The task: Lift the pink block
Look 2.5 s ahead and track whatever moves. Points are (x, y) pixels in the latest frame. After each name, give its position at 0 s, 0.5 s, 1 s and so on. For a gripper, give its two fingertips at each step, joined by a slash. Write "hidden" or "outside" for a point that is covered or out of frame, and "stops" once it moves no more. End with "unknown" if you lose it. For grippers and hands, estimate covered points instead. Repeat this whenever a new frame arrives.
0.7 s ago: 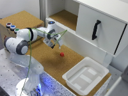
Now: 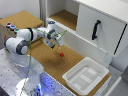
gripper: (60, 46)/(56, 43) (63, 49)/(59, 46) (65, 52)/(60, 49) (64, 53)/(60, 50) (64, 53)/(60, 50) (63, 52)/(61, 51)

